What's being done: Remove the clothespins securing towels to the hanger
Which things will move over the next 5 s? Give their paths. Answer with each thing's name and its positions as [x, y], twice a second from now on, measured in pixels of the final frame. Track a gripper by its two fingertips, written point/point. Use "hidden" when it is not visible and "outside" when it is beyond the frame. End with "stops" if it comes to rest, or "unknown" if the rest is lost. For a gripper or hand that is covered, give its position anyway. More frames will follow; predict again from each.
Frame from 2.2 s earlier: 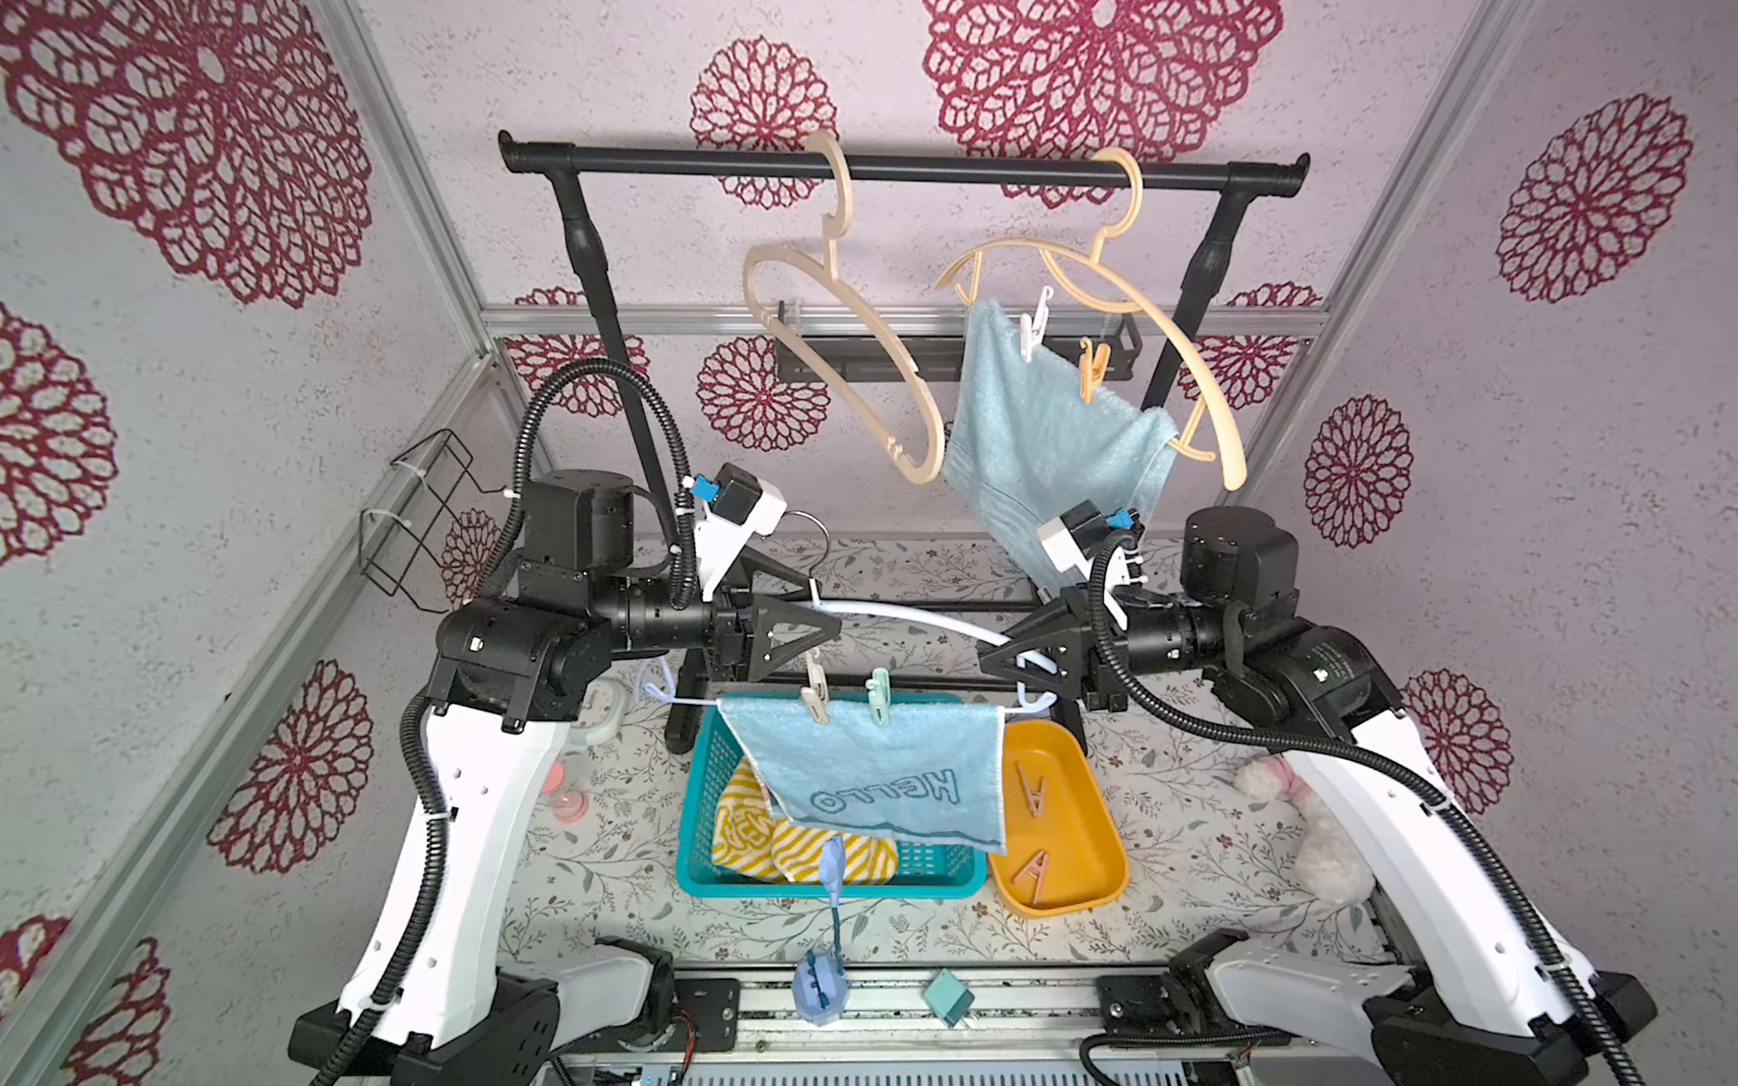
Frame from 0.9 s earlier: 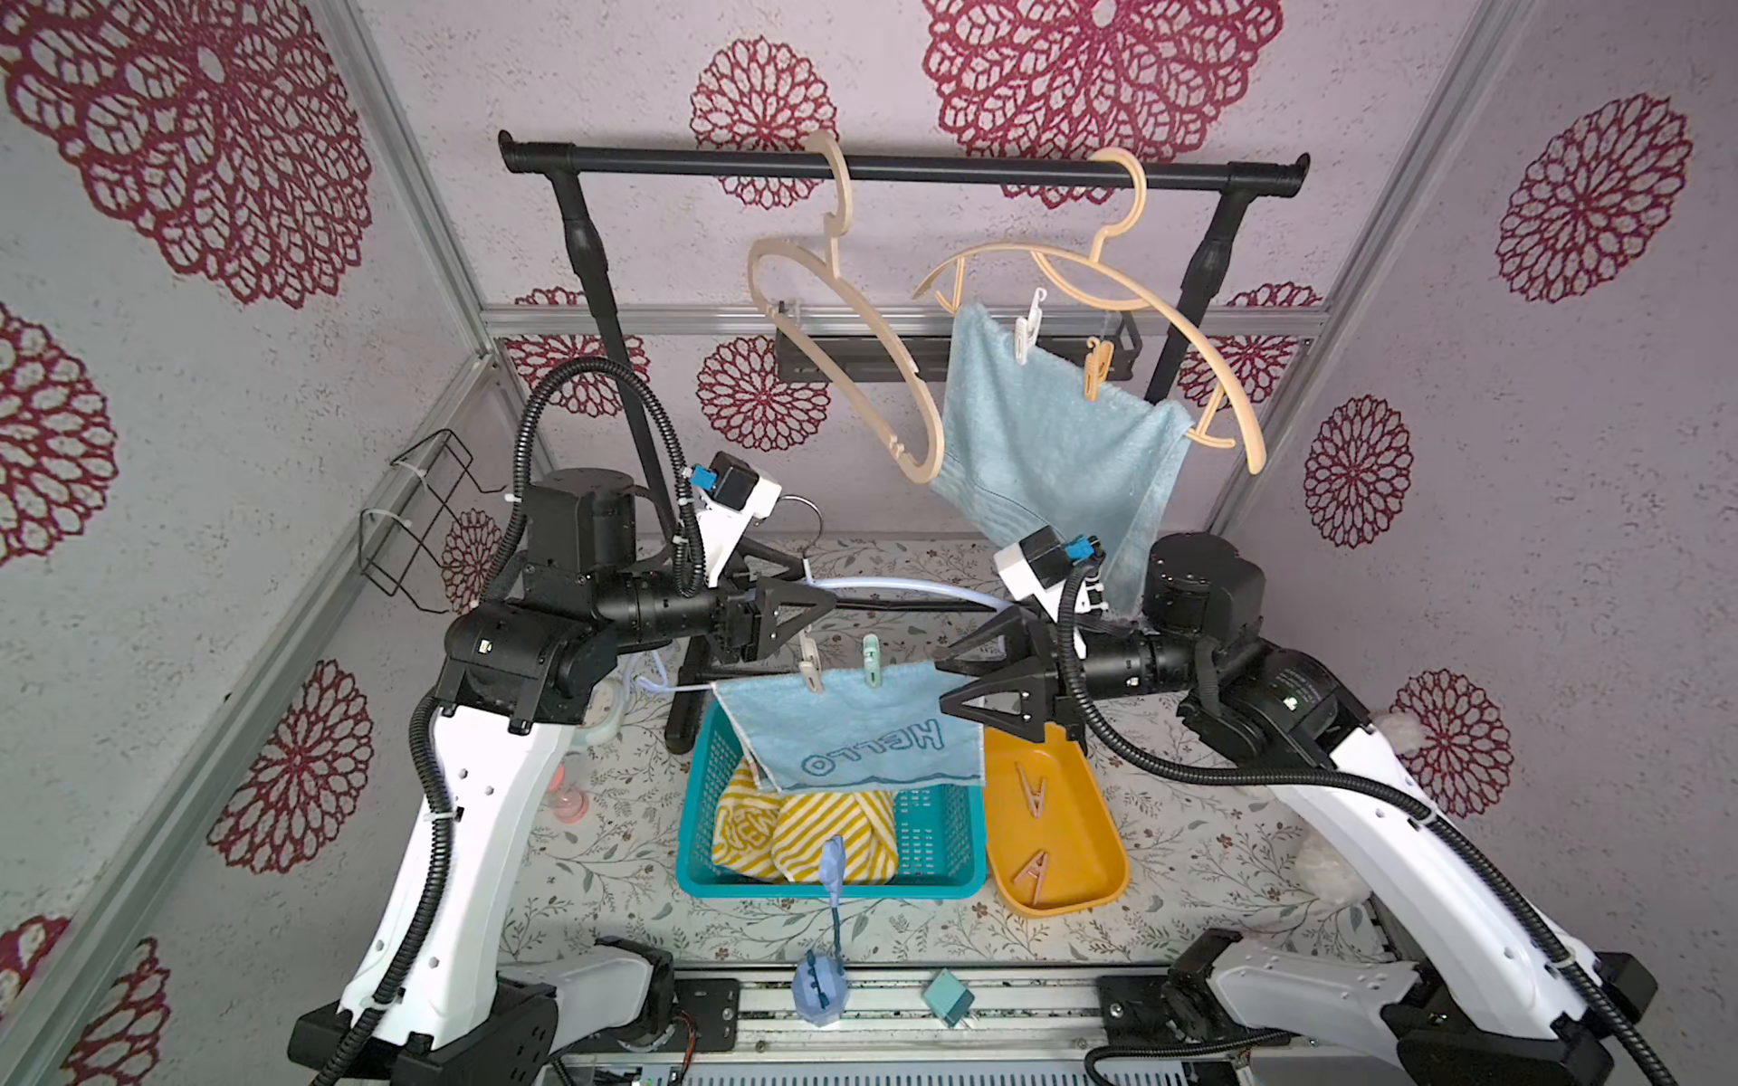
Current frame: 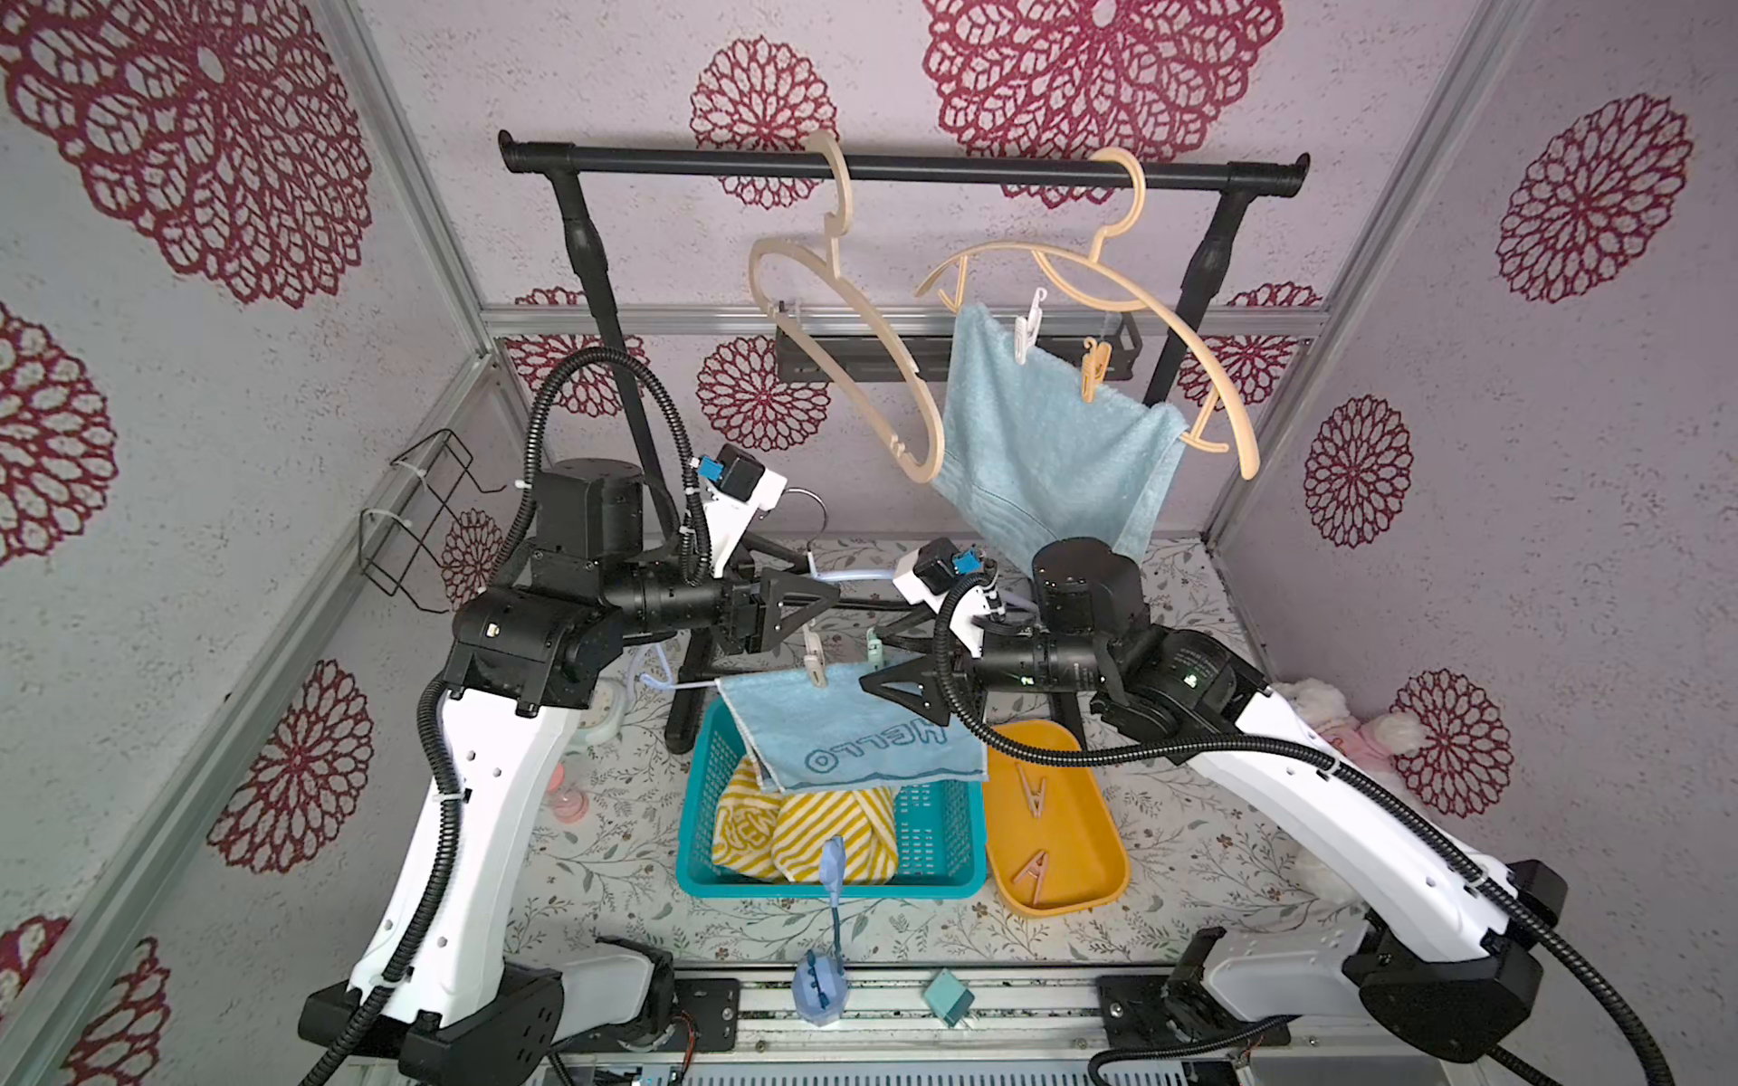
blue HELLO towel: [853, 725] [855, 728] [853, 725] [855, 730] [854, 728] [853, 725] [861, 712] [869, 700] [874, 694] [888, 700] [898, 704]
mint green clothespin: [872, 652] [874, 649] [872, 646] [877, 652] [878, 653] [880, 654] [888, 638] [897, 621] [902, 612] [917, 620] [927, 626]
beige clothespin: [812, 657] [815, 660] [812, 657] [817, 660] [819, 657] [820, 654] [830, 641] [839, 627] [845, 620] [858, 624] [867, 629]
robot's left gripper: [811, 566]/[837, 596] [815, 571]/[841, 599] [812, 568]/[839, 595] [819, 571]/[848, 601] [821, 574]/[849, 605] [826, 581]/[852, 612] [836, 592]/[857, 623] [850, 587]/[870, 613] [855, 570]/[877, 583] [865, 579]/[883, 585] [875, 580]/[890, 580]
robot's right gripper: [862, 684]/[877, 640] [853, 681]/[877, 632] [870, 678]/[899, 627] [852, 684]/[880, 637] [860, 684]/[880, 641] [871, 677]/[886, 636] [870, 677]/[886, 634] [888, 673]/[908, 624] [920, 665]/[946, 611] [905, 665]/[933, 611] [898, 654]/[930, 601]

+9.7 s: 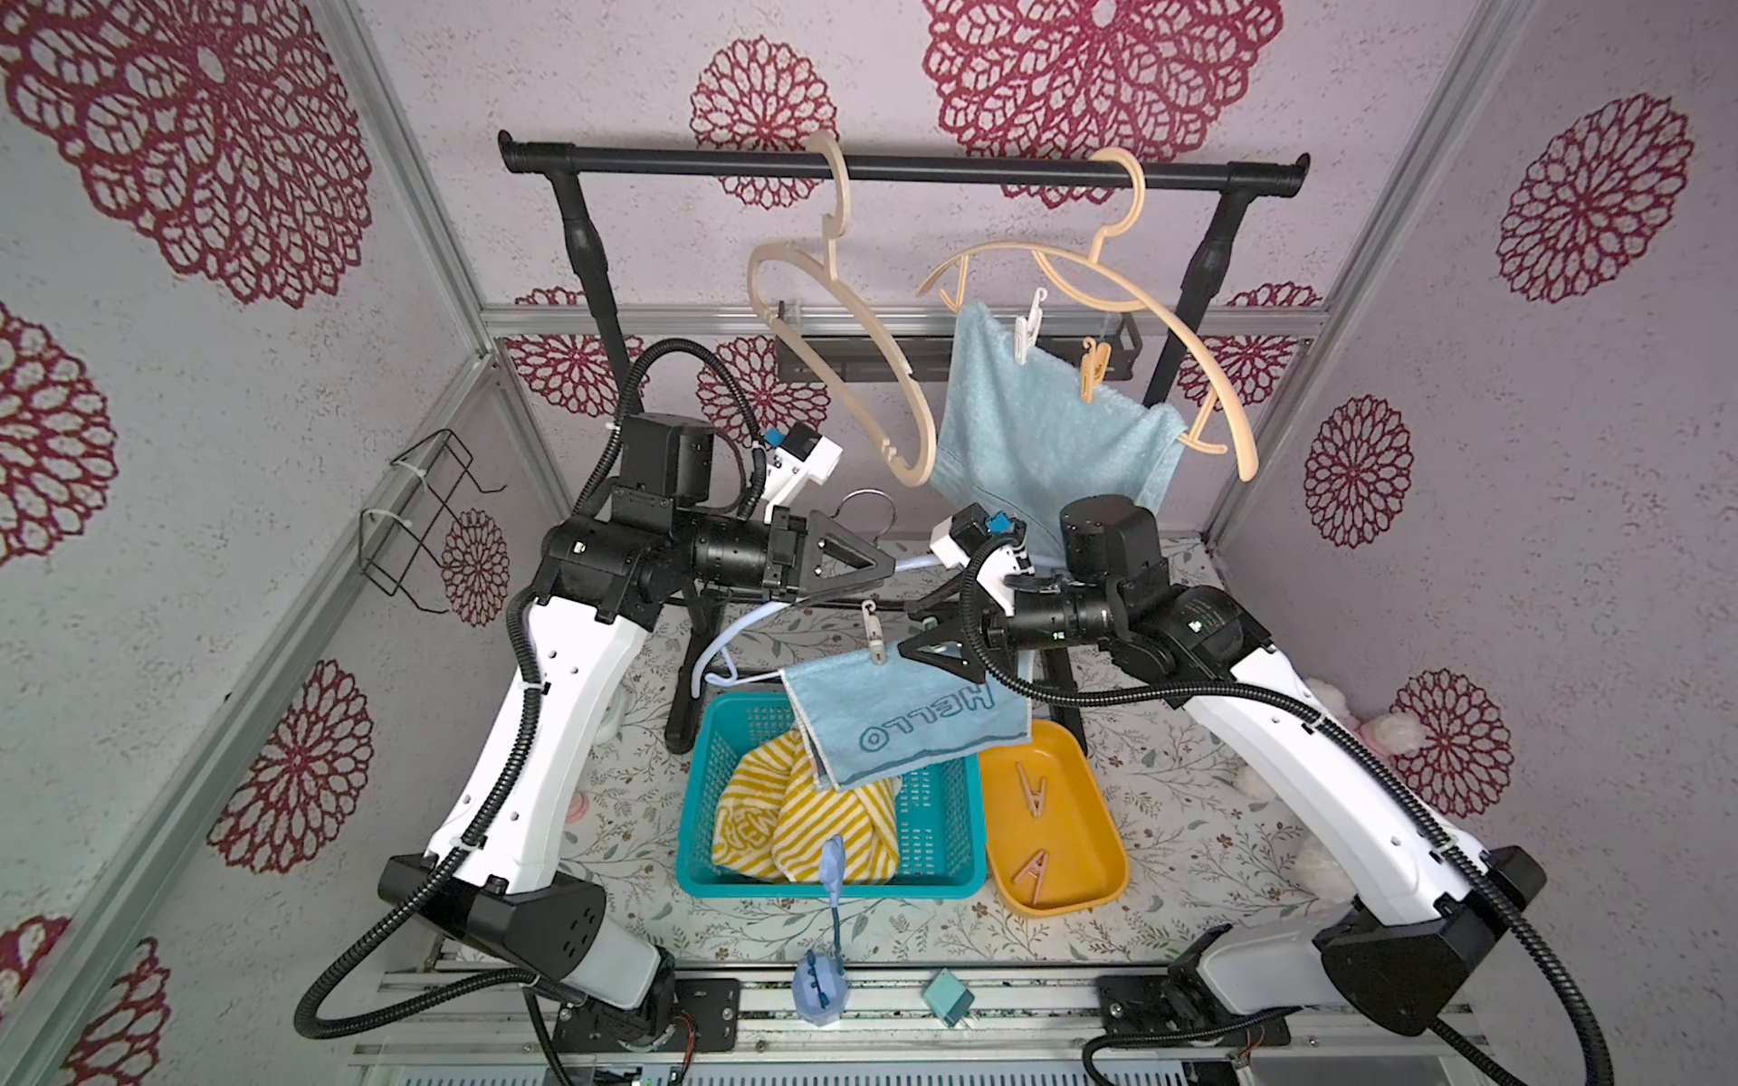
blue HELLO towel: [902, 709] [897, 712] [894, 713] [896, 711] [888, 716] [896, 717] [910, 717] [917, 713] [925, 709] stops
robot's left gripper: [881, 577]/[890, 568] [881, 577]/[889, 566] [881, 581]/[888, 568] [879, 576]/[885, 564] [879, 575]/[885, 561] [879, 574]/[885, 559] [876, 579]/[885, 566] [874, 599]/[887, 590] [870, 610]/[886, 601] stops
robot's right gripper: [901, 649]/[909, 616] [900, 650]/[908, 617] [899, 635]/[903, 619] [895, 647]/[904, 612] [896, 646]/[903, 620] [897, 629]/[899, 619] [909, 621]/[910, 618] [913, 622]/[914, 618] [928, 604]/[930, 601] [937, 601]/[939, 598] [948, 598]/[950, 596]

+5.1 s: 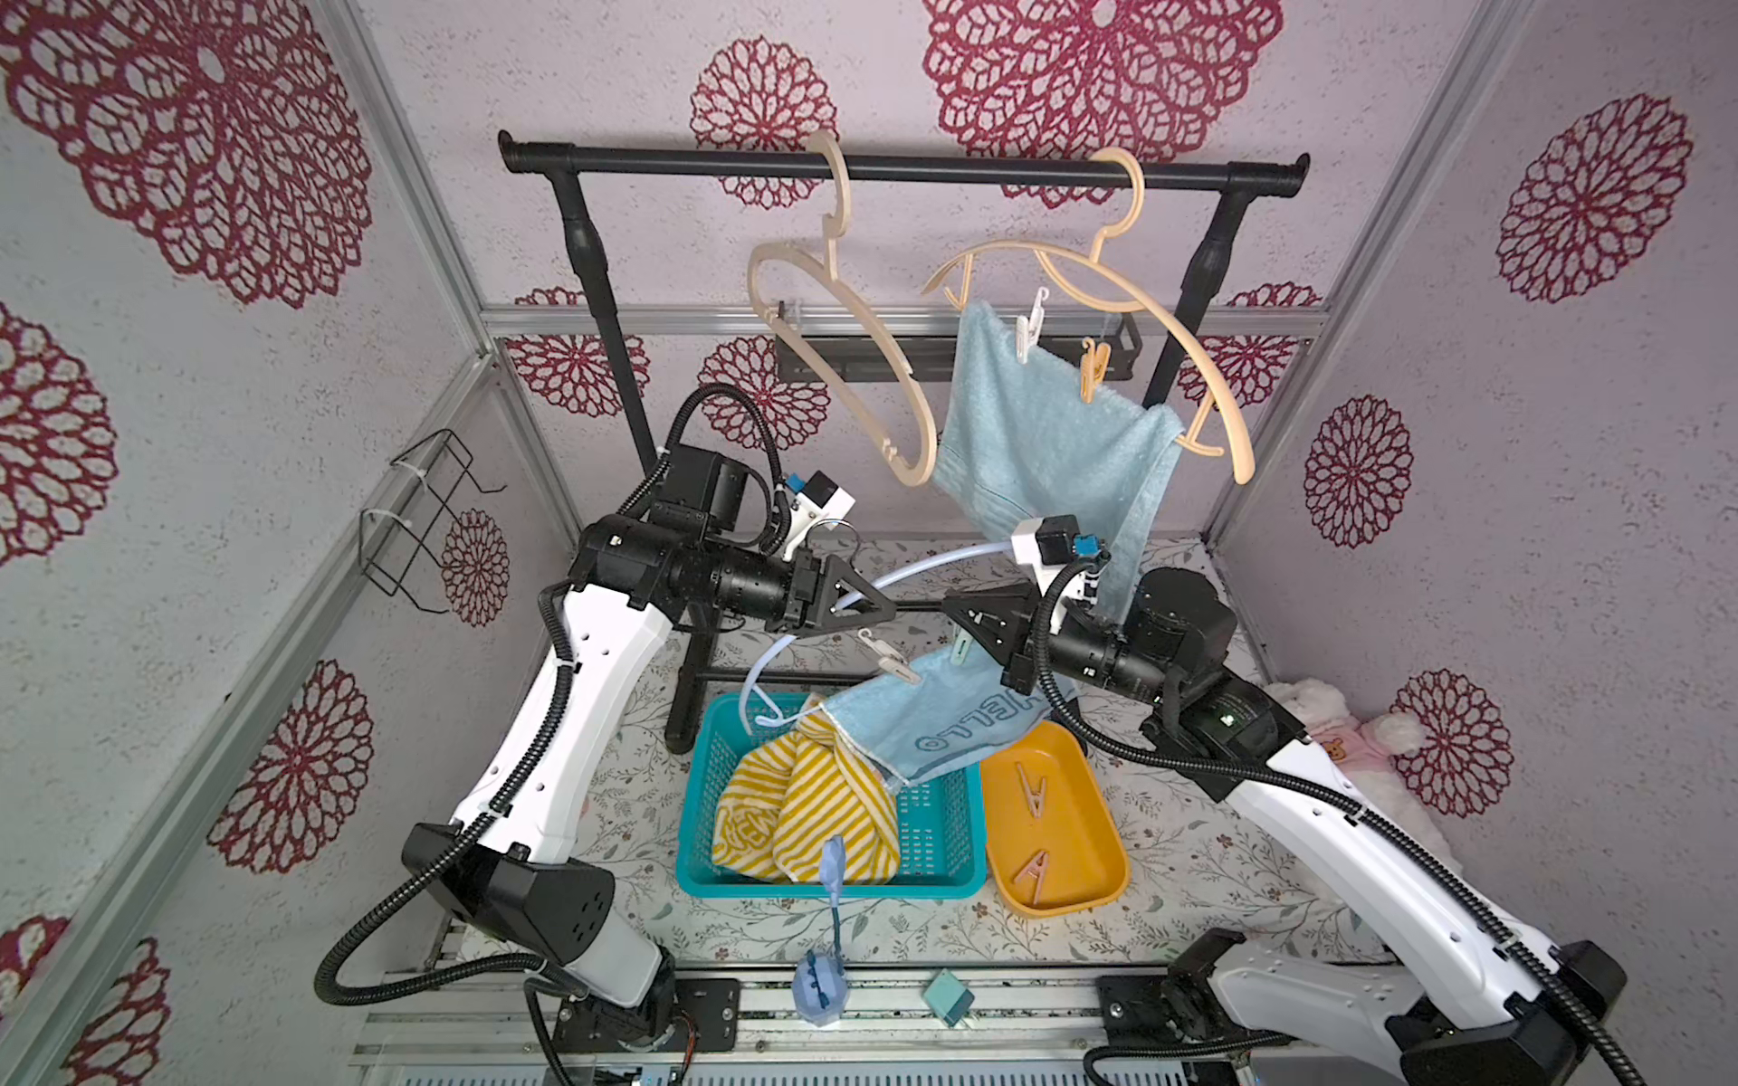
light blue hanger: [896, 622] [871, 626] [836, 632] [836, 590] [825, 584] [814, 608] [817, 641] [828, 668] stops
blue HELLO towel: [937, 711] [914, 707] [882, 701] [880, 667] [865, 652] [855, 668] [854, 691] [859, 714] [856, 719] [856, 719] [860, 735]
mint green clothespin: [964, 638] [996, 611] [1040, 575] [1041, 708] [1047, 795] [1049, 829] stops
beige clothespin: [885, 657] [861, 655] [828, 652] [828, 611] [821, 606] [814, 630] [812, 646] hidden hidden hidden [827, 694]
robot's left gripper: [870, 619]/[889, 613] [870, 619]/[888, 614] [837, 627]/[863, 619] [838, 587]/[864, 582] [829, 571]/[857, 568] [822, 602]/[850, 601] [823, 632]/[850, 636] [841, 666]/[868, 677] [842, 664]/[868, 678] [846, 665]/[871, 678] [839, 653]/[865, 667]
robot's right gripper: [950, 598]/[952, 596] [978, 583]/[980, 580] [1051, 528]/[1053, 525] [1038, 673]/[1040, 671] [1042, 757]/[1045, 757] [1019, 764]/[1043, 761] [995, 659]/[1018, 632] [898, 642]/[911, 605] [895, 673]/[901, 639] [891, 667]/[900, 632] [883, 669]/[885, 655]

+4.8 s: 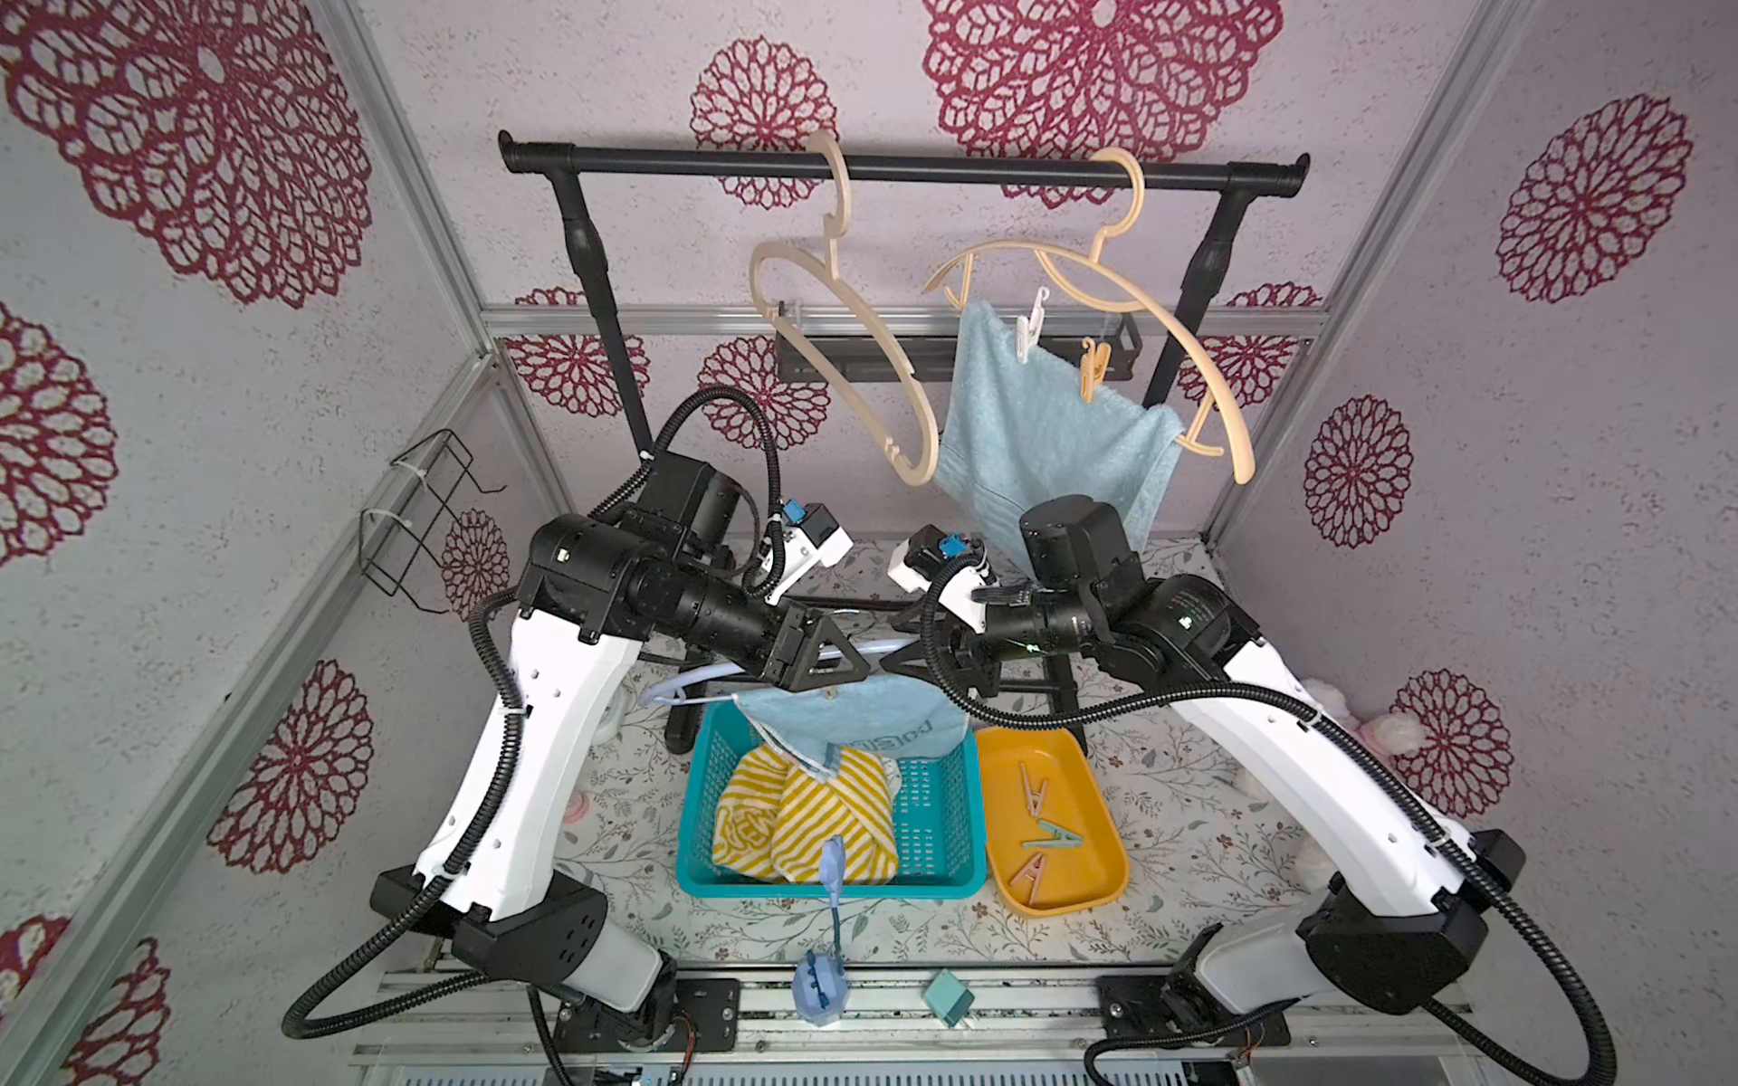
light blue hanger: [828, 662] [855, 673] [844, 658] [852, 650] [862, 626] [864, 624] [865, 636] [854, 655] [849, 661] stops
blue HELLO towel: [853, 717] [874, 771] [850, 790] [849, 772] [845, 749] [849, 746] [860, 766] [852, 788] stops
robot's left gripper: [842, 662]/[868, 675] [838, 646]/[865, 659] [751, 582]/[811, 608] [678, 593]/[745, 614] [628, 554]/[711, 562] [734, 586]/[775, 603] [799, 671]/[835, 700] [821, 665]/[850, 703] [835, 681]/[851, 710] [829, 691]/[850, 734] [835, 697]/[849, 727]
robot's right gripper: [884, 662]/[894, 627] [886, 670]/[887, 661] [898, 633]/[900, 626] [889, 630]/[891, 624] [905, 605]/[908, 600] [913, 610]/[916, 605] [908, 619]/[912, 614] [891, 640]/[893, 634] [882, 645]/[884, 639] stops

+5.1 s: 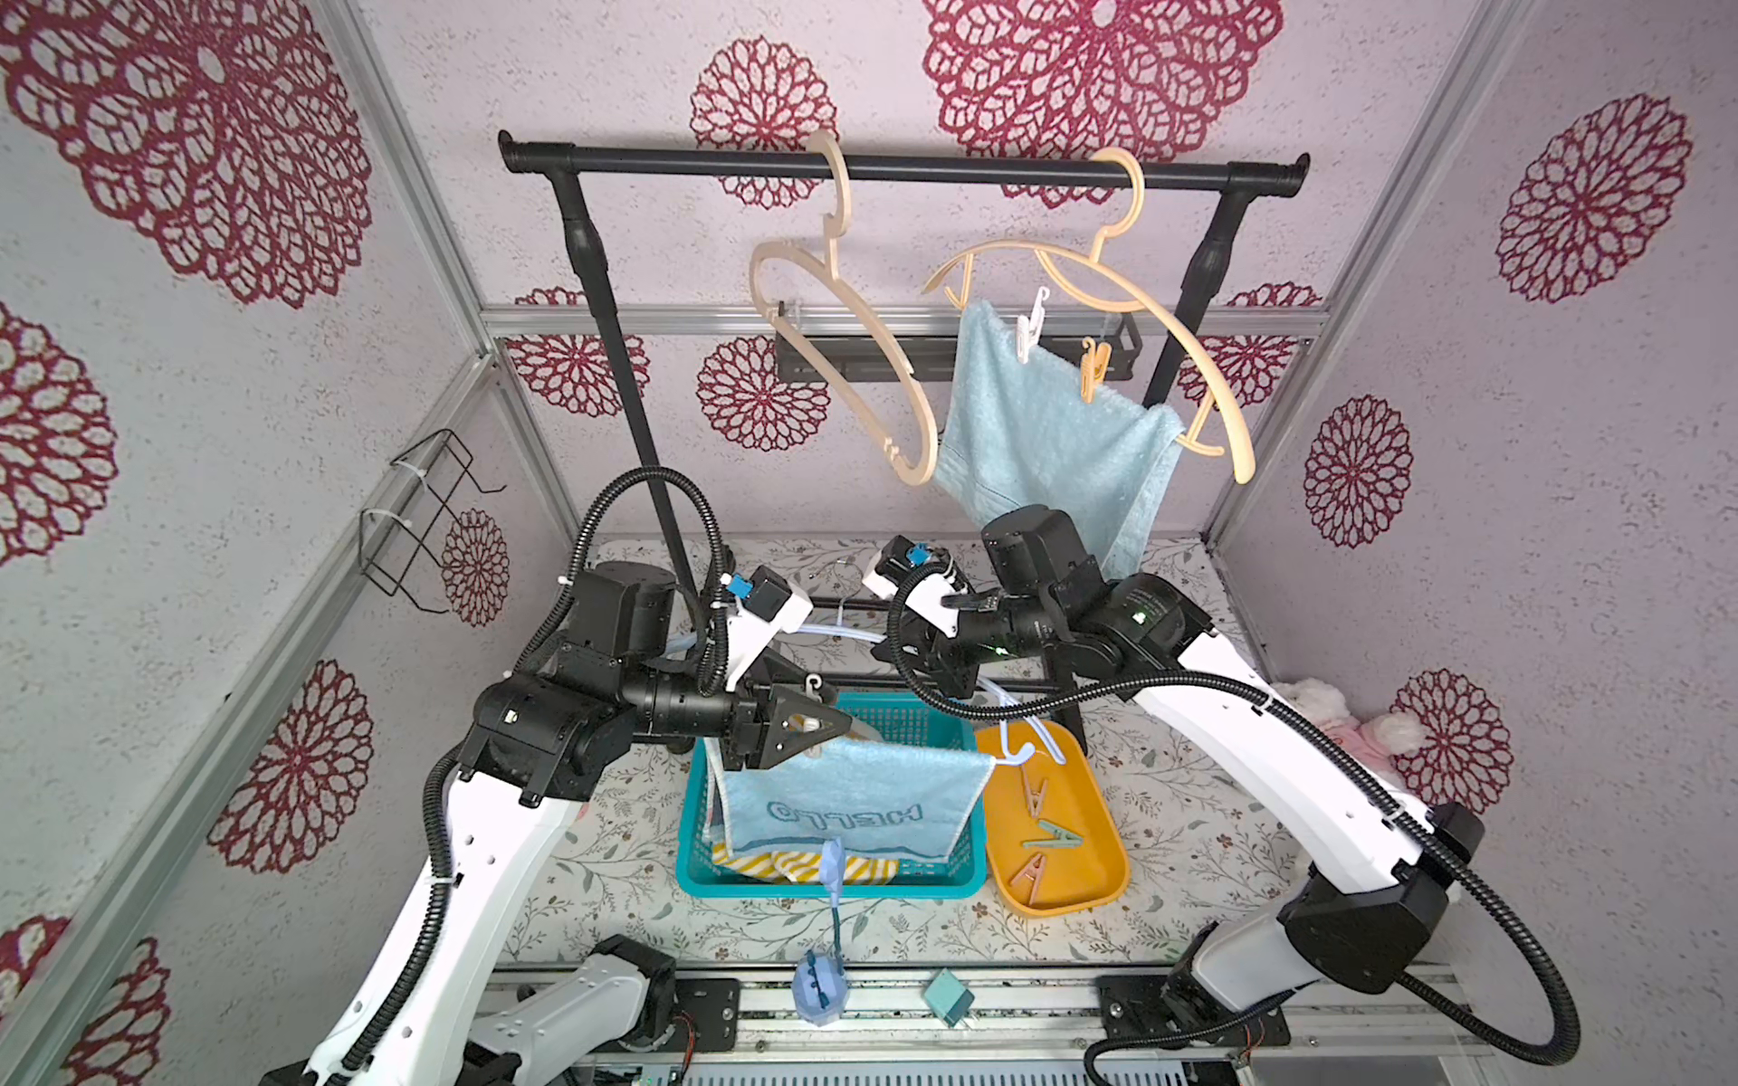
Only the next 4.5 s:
light blue hanger: [842, 668] [842, 671] [842, 671] [842, 667] [843, 658] [847, 650] [844, 654] [836, 643] [820, 627] [818, 608]
blue HELLO towel: [844, 798] [844, 801] [844, 801] [845, 797] [848, 788] [850, 772] [847, 776] [838, 757] [826, 719] [823, 690]
beige clothespin: [815, 717] [815, 719] [815, 723] [814, 722] [811, 709] [804, 693] [818, 687] [889, 741] [948, 793] [985, 817]
robot's left gripper: [836, 697]/[849, 726] [839, 702]/[849, 728] [842, 707]/[849, 726] [843, 709]/[848, 720] [838, 682]/[844, 693] [824, 660]/[831, 670] [834, 646]/[842, 656] [930, 724]/[939, 734] [965, 755]/[975, 765] [984, 782]/[996, 791]
robot's right gripper: [876, 653]/[878, 648] [876, 653]/[878, 647] [877, 653]/[879, 648] [878, 654]/[879, 649] [879, 645]/[881, 640] [879, 641]/[882, 636] [883, 645]/[885, 640] [875, 639]/[877, 635] [869, 614]/[872, 610] [868, 596]/[871, 592]

